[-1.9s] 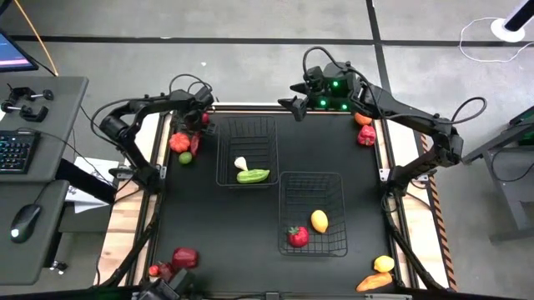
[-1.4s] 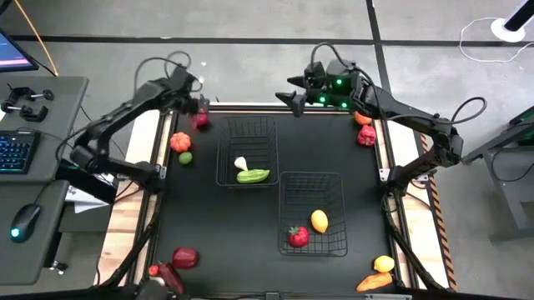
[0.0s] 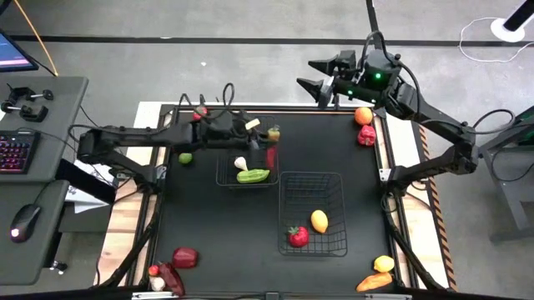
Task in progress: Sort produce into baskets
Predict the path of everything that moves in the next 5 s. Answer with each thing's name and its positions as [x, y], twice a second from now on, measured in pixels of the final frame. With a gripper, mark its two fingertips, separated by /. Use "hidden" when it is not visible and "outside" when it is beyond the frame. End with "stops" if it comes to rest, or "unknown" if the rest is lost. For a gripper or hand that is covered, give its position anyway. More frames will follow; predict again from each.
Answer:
red chili pepper: [271, 151] [249, 151] [251, 147] [252, 146] [253, 145] [254, 144] [254, 144] hidden hidden hidden hidden
green lime: [185, 157] [185, 157] [185, 157] [185, 157] [185, 157] [186, 156] [187, 152] [211, 154] [249, 160] [284, 168] [295, 194]
left gripper: [274, 136]/[272, 144] [253, 123]/[249, 151] [224, 127]/[210, 148] [219, 134]/[205, 155] [214, 140]/[200, 161] [207, 144]/[195, 163] [199, 147]/[189, 157] [217, 151]/[209, 159] [253, 156]/[246, 166] [286, 163]/[280, 174] [291, 160]/[279, 180]

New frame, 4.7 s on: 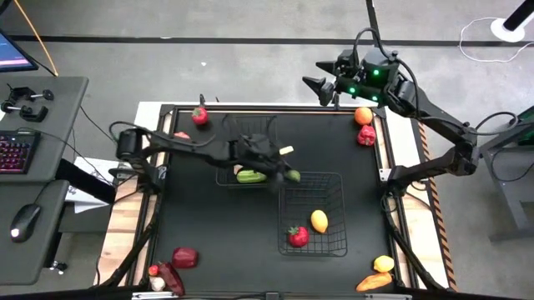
green lime: [293, 176] [296, 207] [297, 220] stops
small orange pumpkin: [179, 142] [179, 142] [179, 142] [179, 142] [179, 142] [179, 142] [179, 142] [181, 144] [184, 148] [187, 145] [214, 126]
left gripper: [295, 170]/[288, 182] [288, 153]/[274, 179] [250, 131]/[234, 162] [214, 112]/[201, 145] [208, 113]/[196, 144] [199, 127]/[185, 147] [195, 129]/[178, 143] [193, 135]/[175, 144] [194, 142]/[176, 148] [196, 138]/[180, 148] [219, 113]/[218, 133]
right gripper: [302, 78]/[315, 63] [301, 78]/[314, 66] [302, 81]/[314, 72] [302, 88]/[315, 77] [303, 95]/[315, 81] [304, 97]/[315, 83] [304, 97]/[315, 83] [304, 98]/[316, 84] stops

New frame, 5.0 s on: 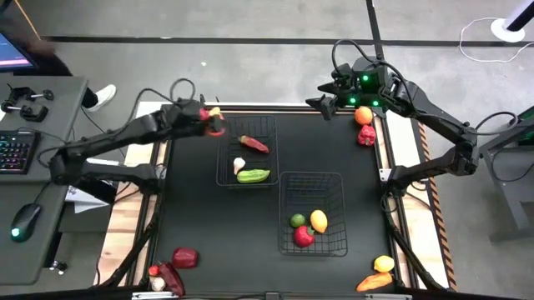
small orange pumpkin: [214, 126] [235, 142] [242, 144] [247, 153] [252, 162] [259, 159] stops
left gripper: [219, 113]/[218, 133] [243, 129]/[239, 149] [248, 126]/[245, 153] [251, 128]/[247, 157] [251, 135]/[245, 164] [232, 152]/[223, 176] [225, 158]/[214, 181] stops
right gripper: [305, 102]/[317, 88] [305, 102]/[317, 88] [307, 104]/[318, 91] [310, 110]/[322, 96] [316, 116]/[328, 102] [329, 123]/[339, 109] [345, 155]/[353, 142] [361, 208]/[365, 194] [359, 235]/[375, 242] [369, 253]/[391, 260] [371, 256]/[392, 262]

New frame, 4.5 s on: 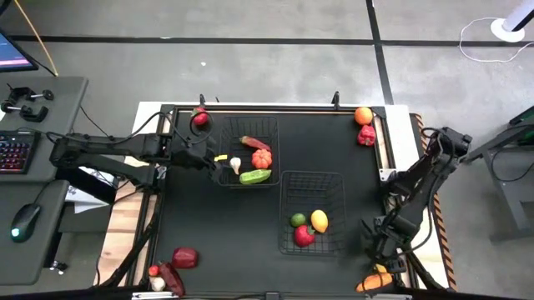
yellow lemon: [384, 264] hidden hidden hidden [332, 230] [325, 240] stops
right gripper: [369, 253]/[391, 260] [371, 256]/[392, 262] [373, 258]/[391, 263] [363, 246]/[379, 254] [326, 219]/[335, 235] [321, 215]/[332, 236] [347, 228]/[364, 245] [363, 258]/[382, 272] [365, 267]/[380, 284] [366, 272]/[375, 288] [367, 274]/[375, 288]

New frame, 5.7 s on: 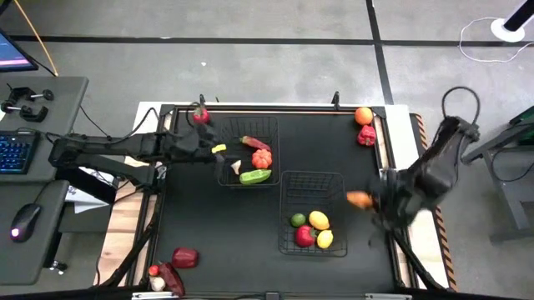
long orange pepper: [364, 200] [297, 169] [262, 151] [250, 166] [244, 181] stops
dark red apple: [185, 257] [185, 257] [185, 257] [185, 257] [185, 257] [185, 257] [185, 257] hidden hidden [269, 173] [285, 179]
left gripper: [238, 148]/[234, 163] [237, 127]/[236, 139] [238, 129]/[238, 139] [228, 154]/[218, 175] [214, 202]/[192, 223] [201, 258]/[173, 262] [197, 266]/[169, 270] [197, 263]/[173, 267] [204, 254]/[179, 257] [253, 193]/[236, 208] [293, 168]/[280, 191]
right gripper: [370, 193]/[371, 209] [306, 163]/[301, 177] [268, 148]/[261, 159] [267, 137]/[268, 137] [277, 128]/[284, 119] [287, 132]/[293, 123] [289, 134]/[296, 124] [290, 133]/[296, 124] [291, 135]/[297, 125] [302, 128]/[308, 118] [309, 124]/[315, 114]

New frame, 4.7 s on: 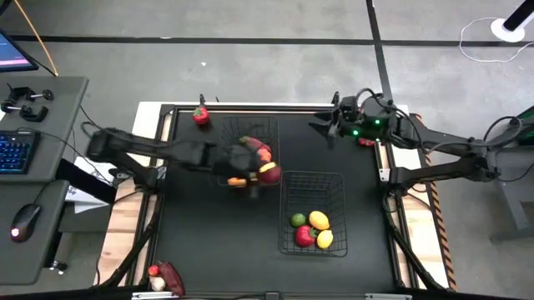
dark red apple: [269, 173] [294, 181] [310, 188] [317, 200] [315, 199] stops
purple sweet potato: [171, 278] [171, 278] [171, 278] [171, 278] [171, 278] [171, 278] hidden hidden hidden hidden [207, 229]
left gripper: [275, 164]/[263, 186] [302, 169]/[288, 194] [315, 169]/[295, 202] [301, 162]/[272, 197] [237, 210]/[202, 229] [191, 276]/[160, 274] [183, 284]/[159, 285] [180, 280]/[163, 286] [202, 265]/[188, 270] [226, 238]/[214, 244] [218, 232]/[205, 238]

